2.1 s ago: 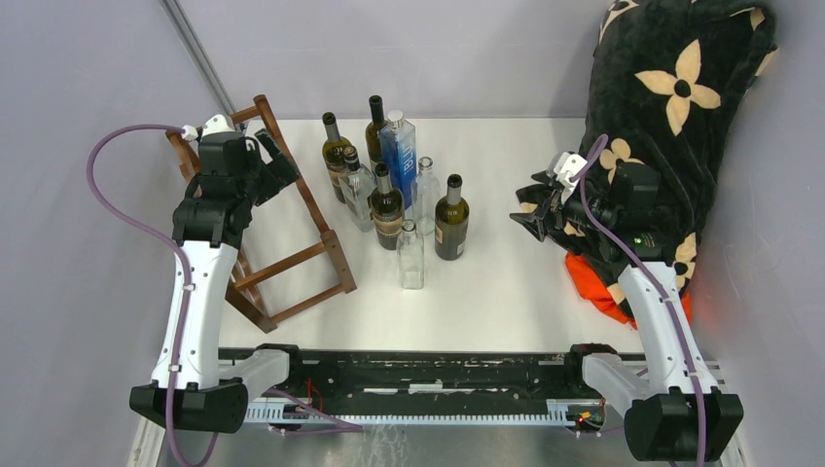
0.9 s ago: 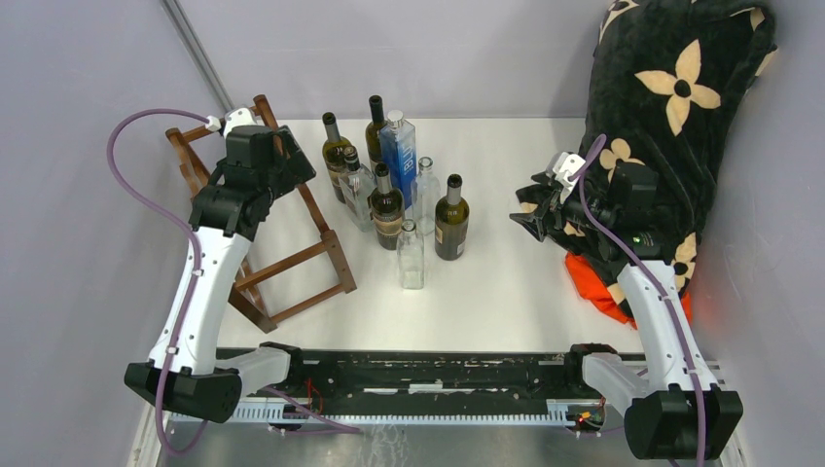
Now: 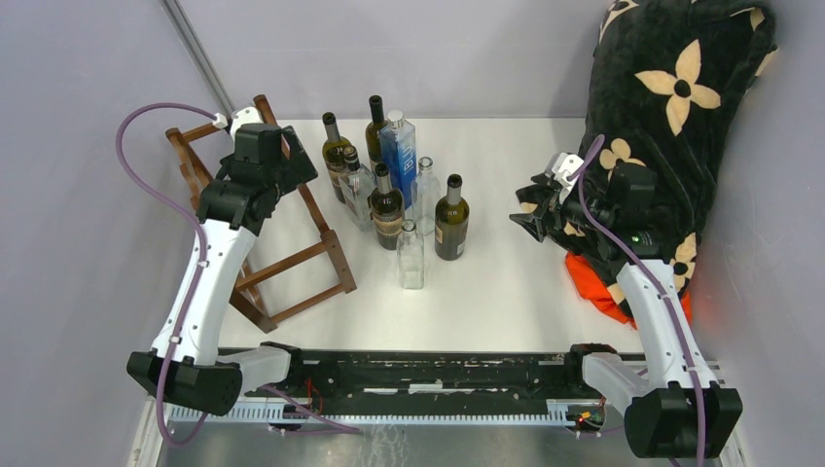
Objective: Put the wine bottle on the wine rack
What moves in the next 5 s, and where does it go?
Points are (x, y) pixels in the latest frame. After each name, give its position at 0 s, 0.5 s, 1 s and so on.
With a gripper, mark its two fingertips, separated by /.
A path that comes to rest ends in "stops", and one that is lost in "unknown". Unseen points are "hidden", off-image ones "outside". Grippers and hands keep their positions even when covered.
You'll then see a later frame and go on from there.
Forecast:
wooden wine rack: (260, 217) (260, 217) (260, 217) (260, 217) (258, 212) (254, 200) (250, 188) (247, 181) stops
robot's left gripper: (267, 185)/(304, 166) (269, 184)/(306, 166) (273, 186)/(308, 170) (296, 181)/(304, 179) (293, 181)/(300, 179) (301, 178)/(309, 178) (298, 173)/(305, 175) (293, 172)/(300, 174) (252, 141)/(294, 149) (287, 163)/(321, 160) (357, 191)/(386, 203)
robot's right gripper: (511, 214)/(531, 179) (511, 216)/(531, 180) (510, 216)/(530, 181) (510, 216)/(530, 181) (510, 216)/(530, 181) (511, 216)/(531, 180) (511, 216)/(531, 180) (511, 215)/(531, 180) (508, 218)/(527, 183) (506, 228)/(521, 191) (505, 232)/(519, 193)

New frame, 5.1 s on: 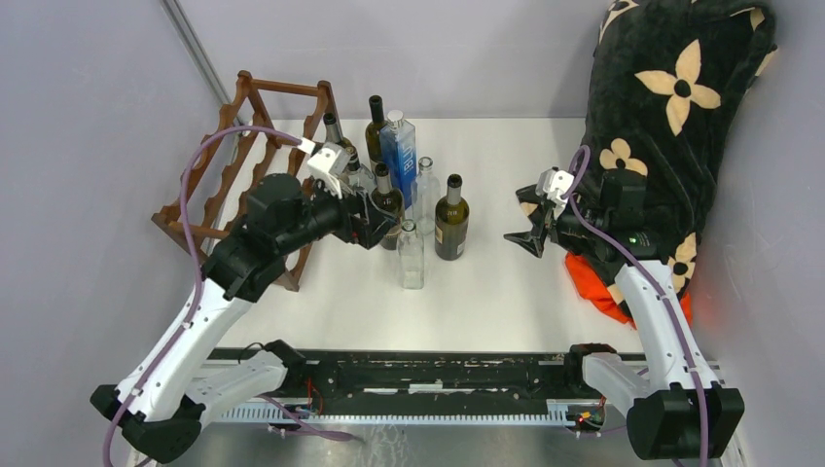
clear glass bottle: (410, 255) (410, 255) (410, 255) (410, 256) (405, 258) hidden (347, 250) (344, 245) (342, 242) (335, 247) (318, 254)
robot's left gripper: (369, 203)/(398, 218) (395, 223)/(431, 238) (393, 223)/(420, 231) (406, 224)/(423, 230) (409, 225)/(422, 230) (396, 231)/(407, 239) (371, 231)/(380, 242) (362, 224)/(370, 233) (355, 222)/(363, 232) (343, 230)/(351, 239) (326, 242)/(332, 251)

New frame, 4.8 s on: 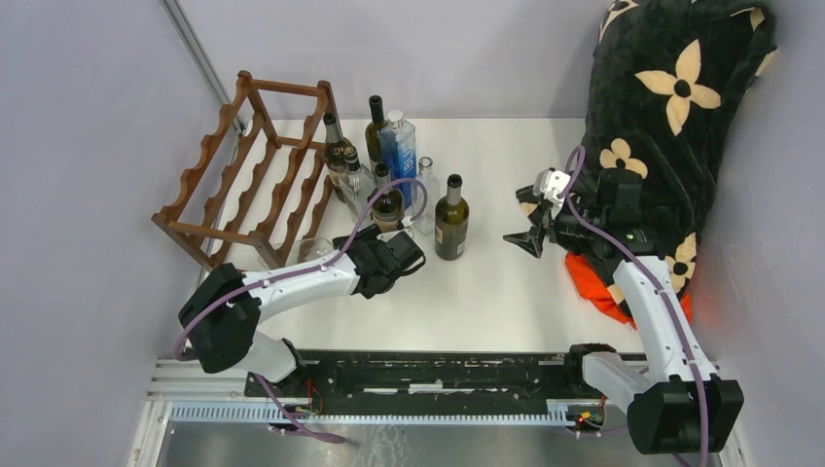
clear glass bottle: (330, 253) (303, 255) (280, 257) stops
robot's left gripper: (335, 240)/(341, 249) (319, 244)/(325, 253) (317, 246)/(333, 266) (323, 240)/(349, 263) (324, 245)/(350, 269) (336, 235)/(364, 258) (344, 236)/(382, 239) (339, 214)/(379, 217) (319, 176)/(363, 183) (290, 163)/(337, 169) (282, 166)/(330, 169)
robot's right gripper: (504, 235)/(517, 197) (504, 235)/(517, 197) (504, 235)/(517, 197) (505, 236)/(517, 198) (505, 237)/(518, 199) (506, 238)/(518, 199) (507, 238)/(519, 199) (491, 261)/(490, 217) (422, 311)/(406, 269) (348, 289)/(343, 254) (319, 271)/(319, 244)

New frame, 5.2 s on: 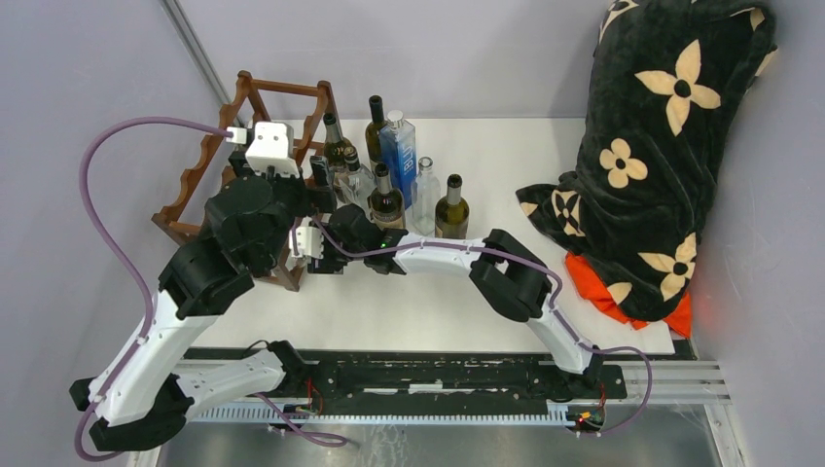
robot's left gripper: (284, 166)/(332, 168) (290, 162)/(337, 165) (289, 162)/(337, 166) (294, 161)/(342, 165) (293, 161)/(340, 166) (299, 159)/(345, 166) stops
robot's right gripper: (317, 263)/(317, 238) (320, 264)/(319, 248) (320, 262)/(320, 250) (322, 265)/(323, 253) (312, 265)/(313, 253) (321, 270)/(323, 258) (316, 268)/(318, 257) (310, 269)/(312, 258) (305, 269)/(307, 258) (301, 288)/(305, 258) (323, 296)/(321, 261)

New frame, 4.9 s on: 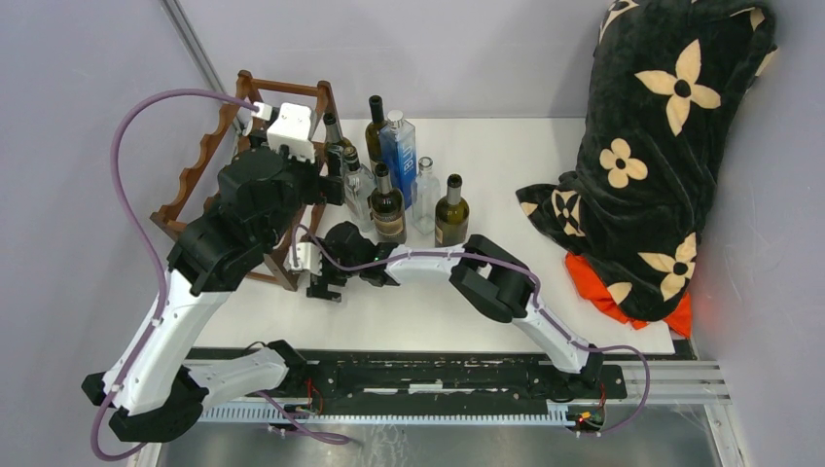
robot's left gripper: (298, 155)/(344, 164) (306, 166)/(351, 173) (313, 173)/(355, 179) (325, 179)/(365, 182) (329, 180)/(368, 179) (329, 179)/(366, 175) (341, 176)/(376, 174) (366, 175)/(399, 176) (381, 181)/(415, 179) (369, 181)/(407, 184) (368, 185)/(401, 191)
robot's right gripper: (316, 293)/(316, 259) (349, 313)/(336, 278) (417, 341)/(393, 309) (453, 328)/(433, 294) (472, 310)/(466, 272) (483, 299)/(484, 262) (482, 294)/(486, 258) stops

